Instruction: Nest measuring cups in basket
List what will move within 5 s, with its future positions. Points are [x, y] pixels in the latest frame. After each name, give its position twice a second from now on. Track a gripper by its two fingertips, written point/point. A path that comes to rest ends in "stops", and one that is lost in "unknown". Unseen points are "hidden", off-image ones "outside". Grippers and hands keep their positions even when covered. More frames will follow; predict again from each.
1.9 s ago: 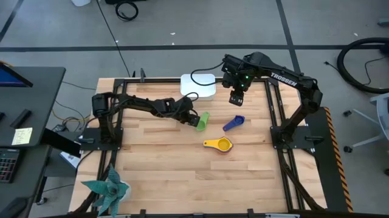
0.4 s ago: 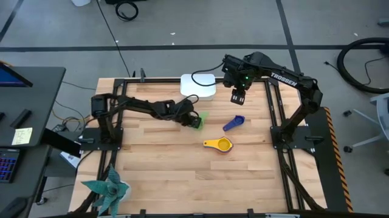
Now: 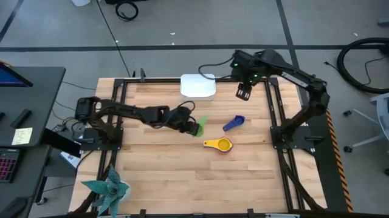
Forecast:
green measuring cup: [200, 127] [213, 121] [228, 129] [226, 133] [224, 137] [224, 139] [224, 142] [224, 144] stops
robot's left gripper: [197, 130]/[197, 130] [212, 125]/[212, 125] [226, 136]/[226, 136] [222, 149]/[222, 149] [222, 141]/[222, 141] [219, 147]/[219, 147] [219, 148]/[220, 147] [221, 148]/[222, 148] [218, 149]/[219, 149] stops
robot's right gripper: [241, 91]/[243, 85] [251, 78]/[253, 72] [263, 77]/[266, 70] [263, 83]/[265, 76] [263, 85]/[265, 78] stops

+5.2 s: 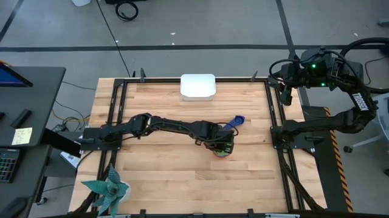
robot's left gripper: [217, 148]/[219, 148] [217, 147]/[221, 148] [217, 144]/[220, 144] [211, 141]/[215, 142] [198, 150]/[201, 152] [195, 149]/[198, 151] [198, 146]/[201, 148] [204, 140]/[207, 141] [204, 140]/[207, 142] [209, 142]/[212, 144] [212, 139]/[214, 141]
robot's right gripper: [265, 86]/[267, 78] [265, 86]/[267, 78] [265, 86]/[267, 78] [266, 86]/[267, 79] [257, 109]/[257, 103] [246, 125]/[246, 121] [246, 145]/[246, 141] [243, 155]/[243, 152] [239, 161]/[238, 157] [233, 153]/[232, 149] [232, 151]/[230, 146]

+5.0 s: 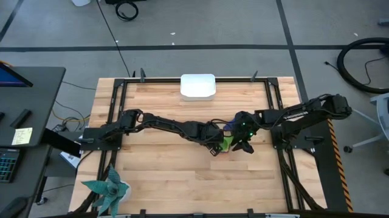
robot's left gripper: [212, 139]/[214, 142] [212, 138]/[214, 140] [212, 137]/[214, 140] [215, 130]/[216, 133] [215, 132]/[217, 135] [208, 135]/[209, 138] [207, 135]/[209, 138] [207, 135]/[209, 138] [207, 136]/[208, 139] [200, 131]/[202, 134] [173, 103]/[176, 105]
robot's right gripper: [232, 151]/[230, 146] [238, 154]/[235, 150] [237, 148]/[236, 143] [228, 143]/[226, 138] [230, 144]/[228, 139] [236, 139]/[236, 134] [238, 128]/[238, 123] [240, 128]/[240, 122] [240, 127]/[240, 122] [241, 123]/[241, 122] [240, 122]/[241, 121]

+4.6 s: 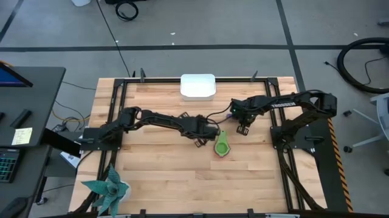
blue measuring cup: [236, 114] [235, 121] [232, 132] [225, 138] [221, 142] stops
robot's left gripper: [192, 126]/[194, 129] [171, 95]/[174, 97] [163, 71]/[166, 74] [155, 63]/[157, 66] [155, 63]/[157, 65] [155, 62]/[157, 64] [154, 61]/[157, 64] [151, 57]/[153, 60] [151, 63]/[153, 66] [155, 71]/[158, 74] [162, 70]/[164, 73]
robot's right gripper: [242, 124]/[242, 123] [238, 122]/[238, 122] [228, 137]/[228, 137] [218, 149]/[219, 149] [220, 148]/[221, 148] [218, 149]/[220, 149] [217, 148]/[221, 148] [214, 135]/[217, 134] [230, 131]/[232, 128] [233, 132]/[235, 129] [239, 122]/[241, 119]

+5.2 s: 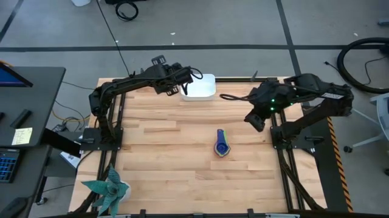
robot's left gripper: [165, 69]/[166, 72] [173, 70]/[175, 73] [181, 82]/[182, 85] [191, 104]/[193, 105] [210, 118]/[211, 120] [210, 124]/[211, 125] [211, 132]/[214, 134] [210, 136]/[214, 137] stops
robot's right gripper: [244, 122]/[245, 120] [246, 123]/[247, 120] [247, 126]/[248, 124] [265, 135]/[264, 133] [282, 117]/[281, 114] [284, 120]/[282, 117] [283, 120]/[281, 118] [272, 117]/[272, 115] [271, 117]/[270, 114] [262, 117]/[262, 115] [248, 123]/[249, 121]

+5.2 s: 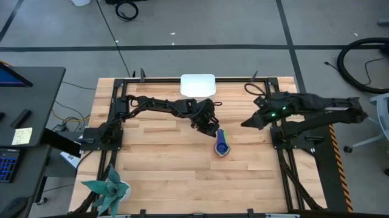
blue measuring cup: [221, 143] [221, 143] [221, 140] [219, 136] [216, 134] stops
robot's left gripper: [212, 136]/[216, 138] [213, 135]/[217, 137] [215, 136]/[219, 137] [216, 136]/[220, 137] [216, 135]/[220, 136] [213, 131]/[217, 131] [212, 128]/[216, 128] [211, 126]/[215, 127] [211, 119]/[212, 119] [203, 114]/[203, 114] [210, 116]/[211, 117]
robot's right gripper: [241, 125]/[242, 125] [232, 132]/[233, 132] [232, 134]/[233, 135] [231, 135]/[231, 135] [231, 136]/[231, 136] [229, 129]/[230, 129] [229, 127]/[230, 127] stops

